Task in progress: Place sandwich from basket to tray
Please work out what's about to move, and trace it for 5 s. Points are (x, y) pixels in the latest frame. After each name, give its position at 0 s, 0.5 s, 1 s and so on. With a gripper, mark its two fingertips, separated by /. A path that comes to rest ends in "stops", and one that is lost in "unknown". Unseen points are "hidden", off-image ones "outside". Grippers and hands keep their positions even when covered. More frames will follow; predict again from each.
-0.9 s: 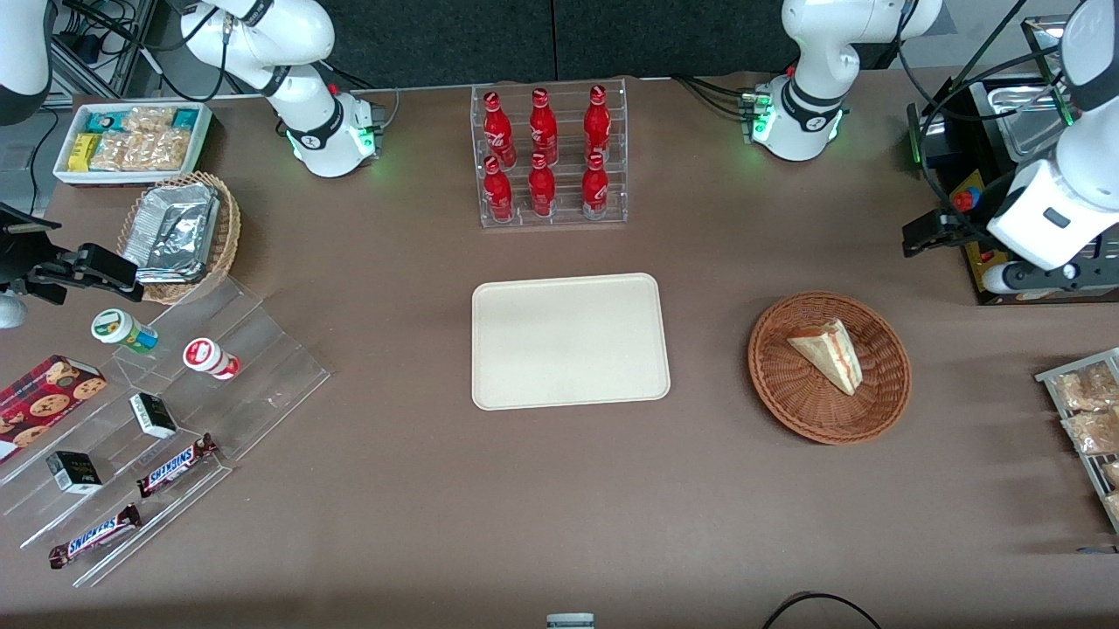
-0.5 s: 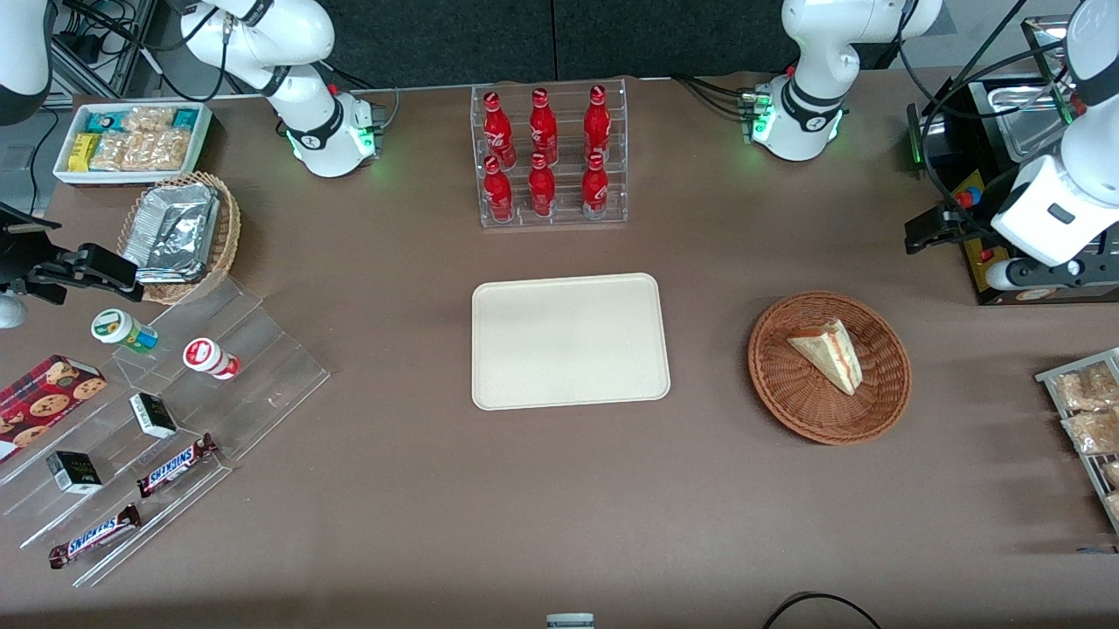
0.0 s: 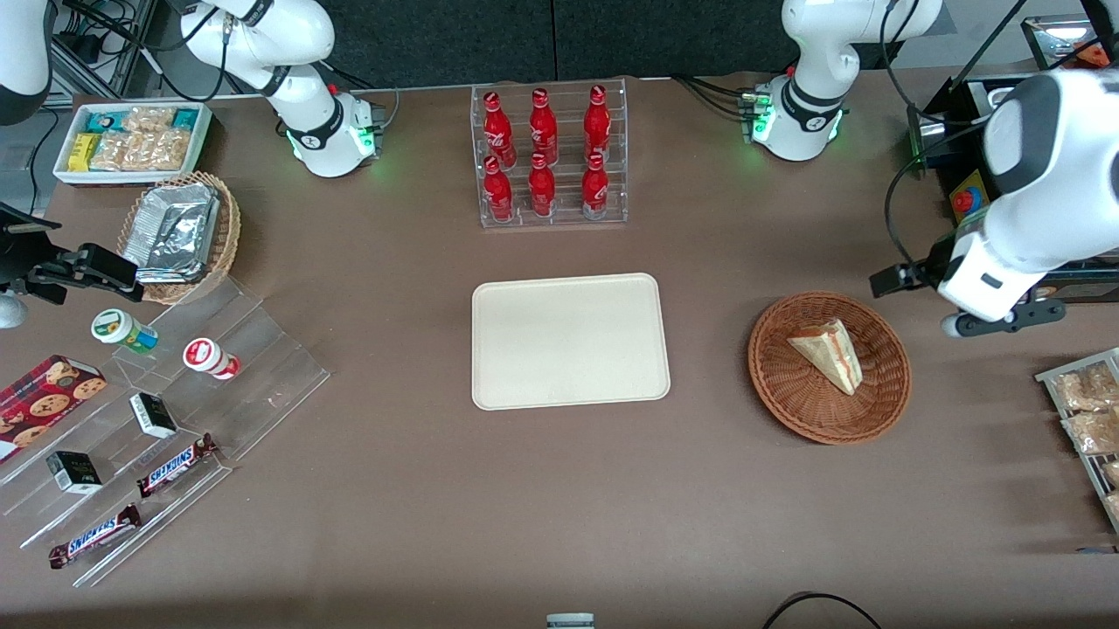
triangular sandwich: (831, 353) (831, 353) (831, 353) (831, 353) (831, 353) (830, 353) (820, 354) (727, 353) (652, 349) (615, 344) (579, 339)
gripper: (877, 292)/(934, 280) (854, 327)/(899, 304) (843, 345)/(879, 315) (819, 357)/(852, 328) (812, 357)/(848, 329) (821, 351)/(835, 340) (823, 344)/(830, 339) (738, 334)/(747, 332) (631, 330)/(640, 330) (582, 319)/(590, 319) (571, 321)/(578, 321)

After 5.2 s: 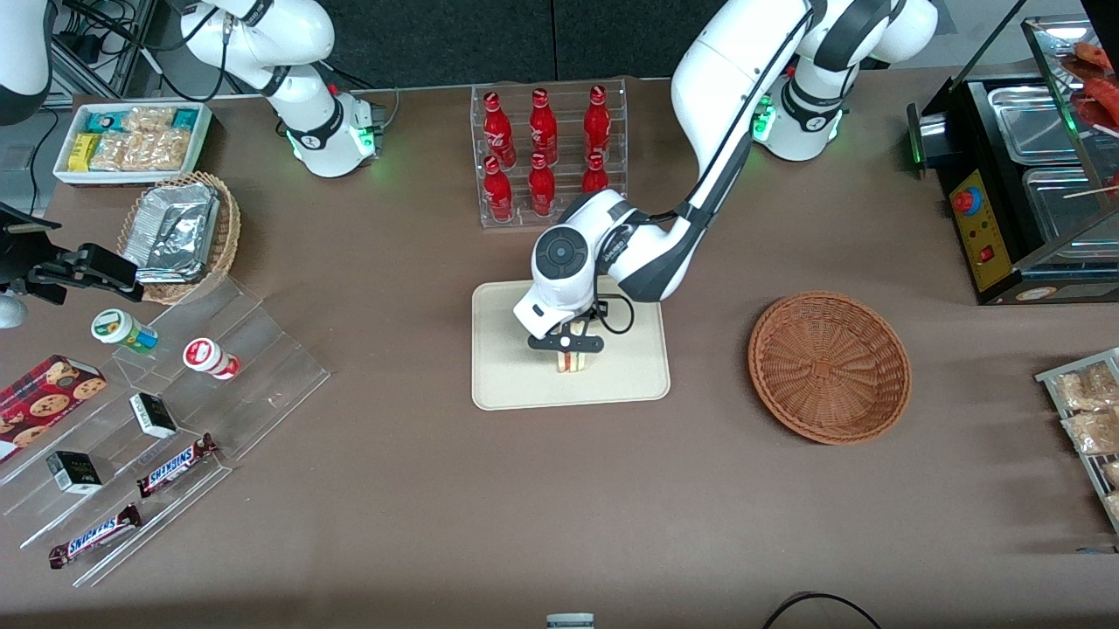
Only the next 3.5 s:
gripper: (569, 321)/(576, 321) (556, 321)/(586, 322) (542, 324)/(588, 325) (560, 331)/(611, 336) (653, 347)/(710, 352) (770, 364)/(832, 369) (837, 337)/(900, 337) (886, 292)/(952, 289)

